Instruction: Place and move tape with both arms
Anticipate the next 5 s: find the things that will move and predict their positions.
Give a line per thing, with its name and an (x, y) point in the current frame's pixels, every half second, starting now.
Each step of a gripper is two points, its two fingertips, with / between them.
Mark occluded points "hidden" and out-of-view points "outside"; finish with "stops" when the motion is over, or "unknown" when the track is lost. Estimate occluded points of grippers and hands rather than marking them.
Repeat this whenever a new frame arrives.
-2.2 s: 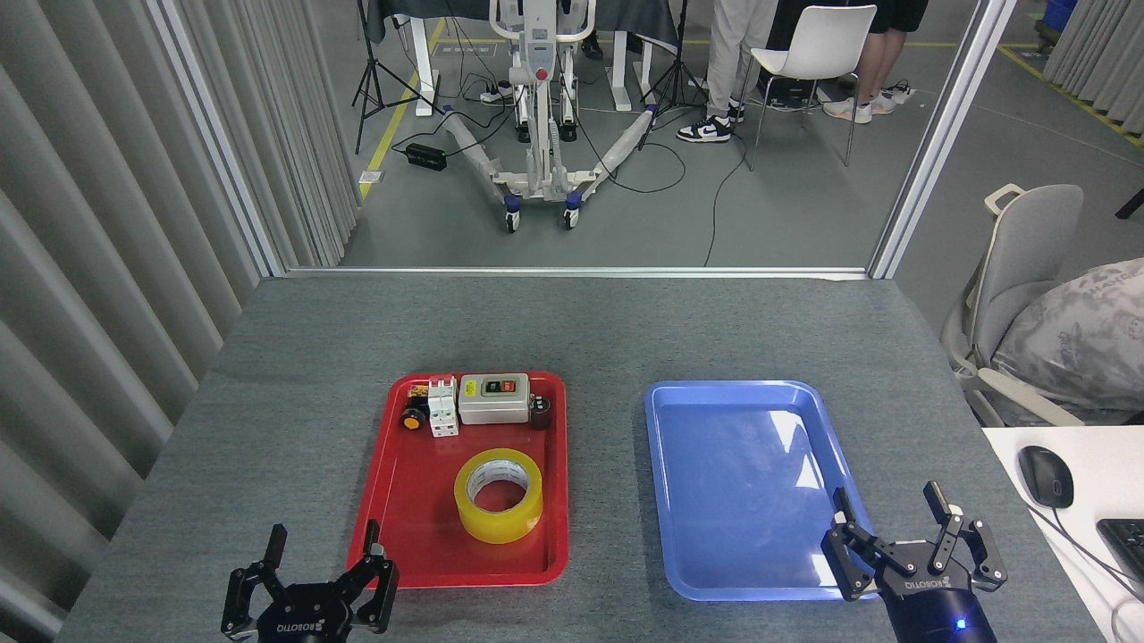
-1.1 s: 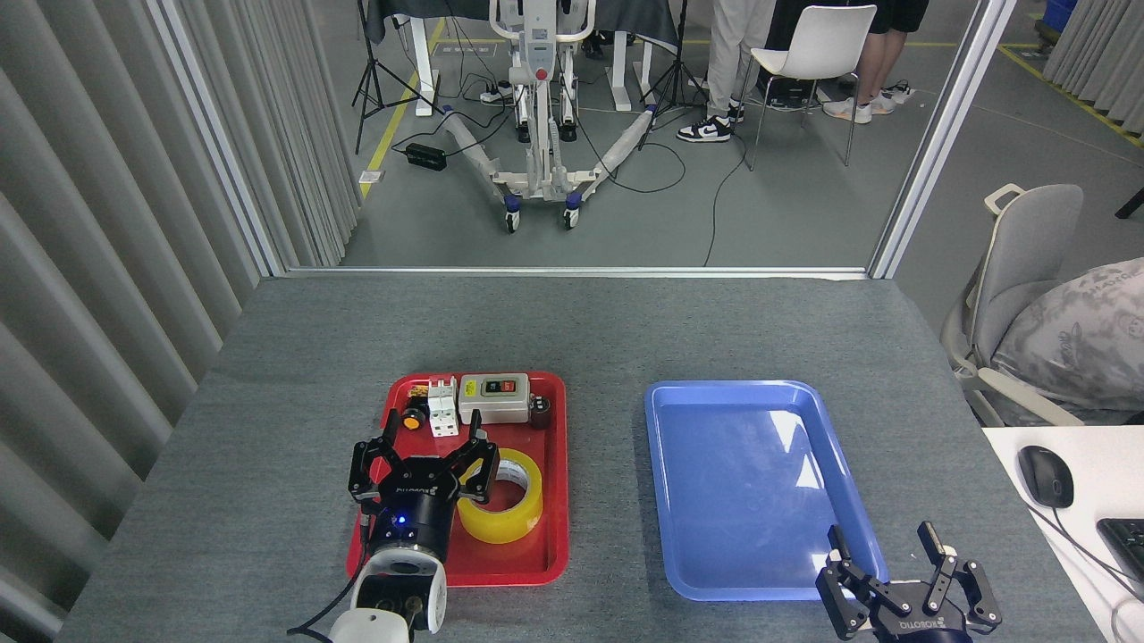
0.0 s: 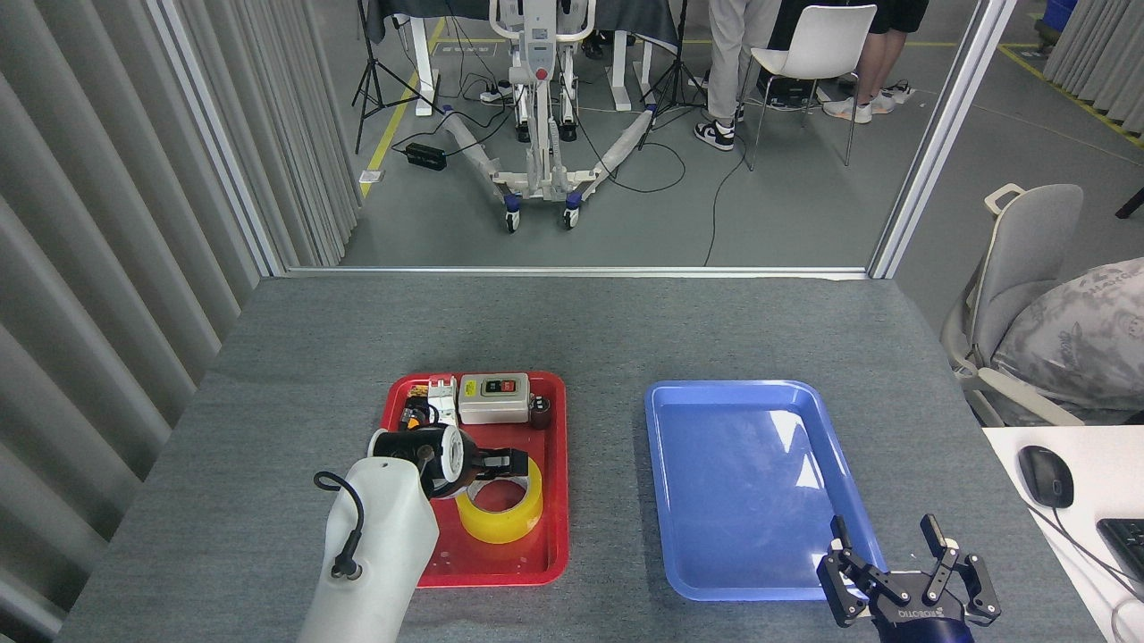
yellow tape roll: (499, 495) (499, 495) (499, 495) (500, 496) (500, 497) (500, 497) (496, 501) (494, 448) (483, 436) (525, 496) (577, 535)
robot's left gripper: (441, 467)/(507, 462) (444, 479)/(510, 474) (441, 489)/(507, 485) (436, 495)/(502, 491) (436, 499)/(495, 495) (451, 497)/(481, 495) (451, 499)/(474, 498) (464, 472)/(464, 472) (471, 437)/(471, 437) (519, 514)/(519, 514) (571, 540)/(572, 540)
robot's right gripper: (923, 516)/(839, 518) (924, 518)/(840, 519) (928, 517)/(843, 517) (928, 517)/(844, 517) (934, 516)/(849, 518) (946, 511)/(862, 512) (956, 501)/(876, 504) (976, 495)/(896, 499) (978, 498)/(898, 505) (939, 485)/(877, 544) (833, 518)/(790, 599)

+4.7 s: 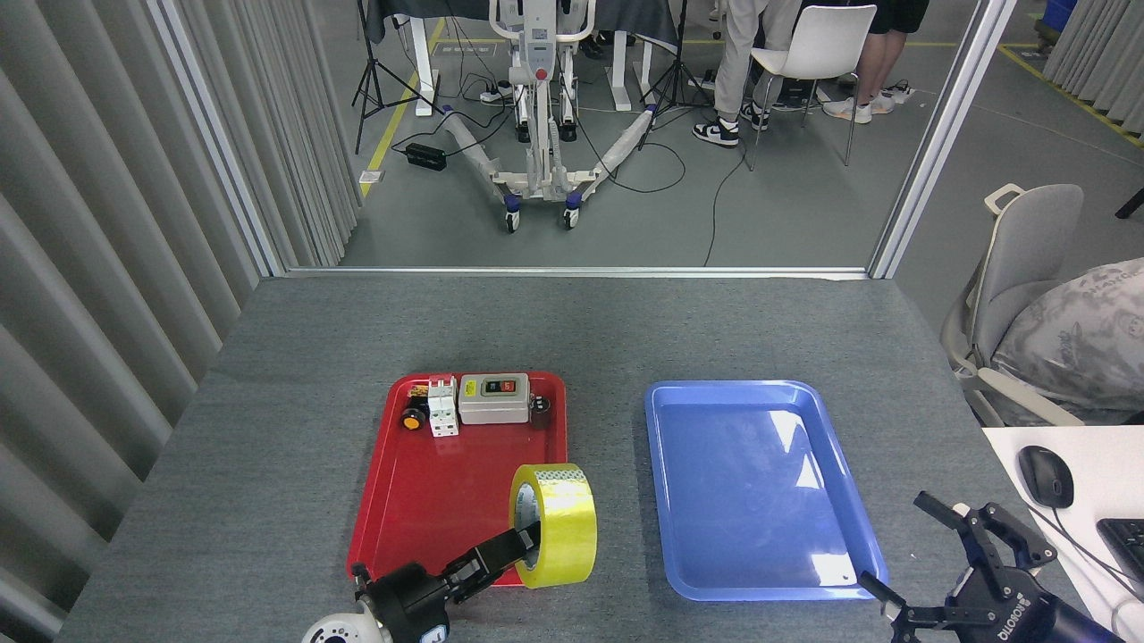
yellow tape roll: (552, 525) (592, 541) (633, 562) (635, 560) (633, 563) (628, 566) (622, 560) (612, 563) (609, 561) (605, 561) (621, 566)
robot's left gripper: (541, 531)/(541, 531) (585, 544)/(585, 544) (634, 562)/(634, 562) (637, 556)/(637, 555) (635, 561)/(635, 560) (630, 562)/(630, 561) (623, 557)/(623, 557) (619, 555)/(619, 554) (601, 553)/(601, 547) (583, 546)/(582, 545) (525, 513)/(527, 507)
robot's right gripper: (914, 498)/(862, 570) (780, 525)/(741, 611) (747, 494)/(722, 589) (727, 465)/(703, 562) (682, 452)/(659, 533) (647, 461)/(629, 528) (626, 477)/(615, 517) (624, 489)/(618, 512) (624, 493)/(619, 513) (620, 497)/(615, 515) (628, 503)/(624, 518)

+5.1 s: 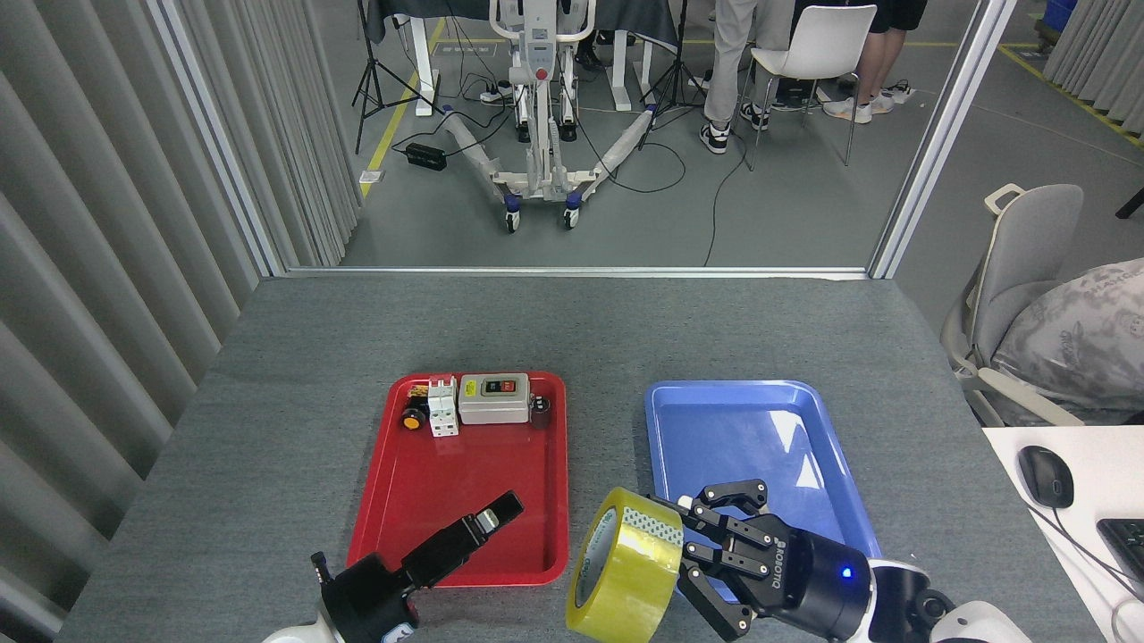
yellow tape roll: (626, 568) (760, 460) (816, 479) (819, 480) (769, 471) (758, 477) (753, 485) stops
robot's left gripper: (513, 507)/(517, 499) (373, 460)/(441, 449) (342, 483)/(417, 473) (318, 494)/(397, 493) (322, 494)/(401, 494) (323, 486)/(401, 486) (335, 483)/(413, 485) stops
robot's right gripper: (639, 508)/(636, 521) (786, 438)/(783, 441) (885, 475)/(881, 475) (850, 486)/(846, 485) (811, 481)/(807, 480) (795, 494)/(785, 490) (798, 495)/(773, 487) (805, 487)/(767, 475) (839, 428)/(780, 415) (923, 402)/(843, 407) (987, 509)/(897, 504)

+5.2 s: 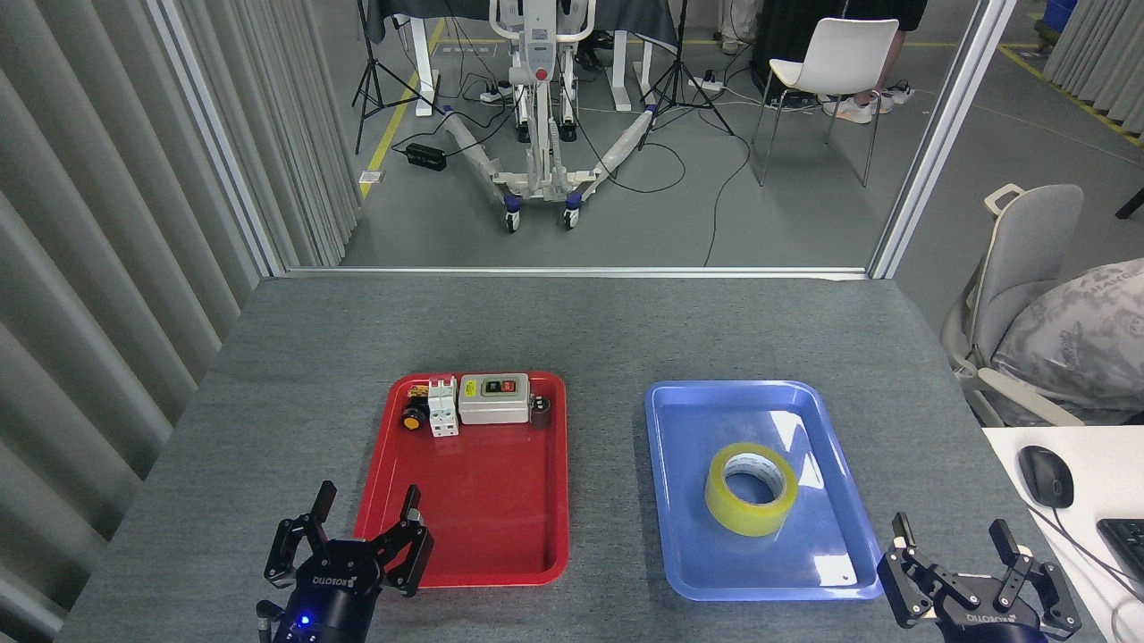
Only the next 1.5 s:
robot's right gripper: (993, 520)/(901, 516) (959, 509)/(871, 517) (946, 515)/(859, 521) (943, 517)/(857, 521)

